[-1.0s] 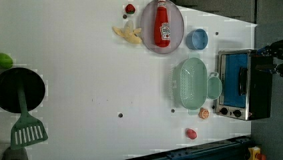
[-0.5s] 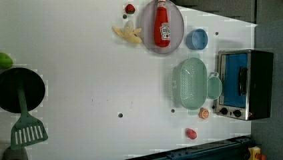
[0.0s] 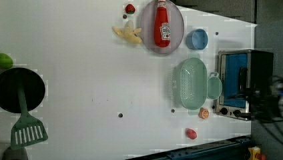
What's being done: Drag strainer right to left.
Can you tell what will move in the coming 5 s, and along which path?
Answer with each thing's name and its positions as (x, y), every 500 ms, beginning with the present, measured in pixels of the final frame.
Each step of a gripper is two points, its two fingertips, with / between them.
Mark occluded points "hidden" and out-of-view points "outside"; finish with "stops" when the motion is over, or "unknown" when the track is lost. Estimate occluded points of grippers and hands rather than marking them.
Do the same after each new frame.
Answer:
green oval strainer: (189, 84) (189, 84) (189, 84) (189, 84) (188, 84) (178, 87) (169, 89) (160, 90) (151, 90) (137, 90) (122, 91)
black robot gripper: (229, 97)/(235, 115) (208, 85)/(216, 104) (192, 76)/(195, 93) (181, 77)/(182, 95) (179, 74)/(179, 94) (168, 77)/(170, 97) (158, 80)/(160, 101) (147, 82)/(150, 103) (138, 76)/(141, 99) (122, 76)/(125, 100) (104, 78)/(107, 102)

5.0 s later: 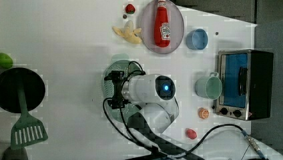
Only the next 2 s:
green oval strainer: (122, 91) (115, 92) stops
black robot gripper: (105, 78)/(107, 102) (97, 77)/(99, 103) (108, 86)/(112, 109) (172, 84)/(179, 107) (226, 74)/(231, 97)

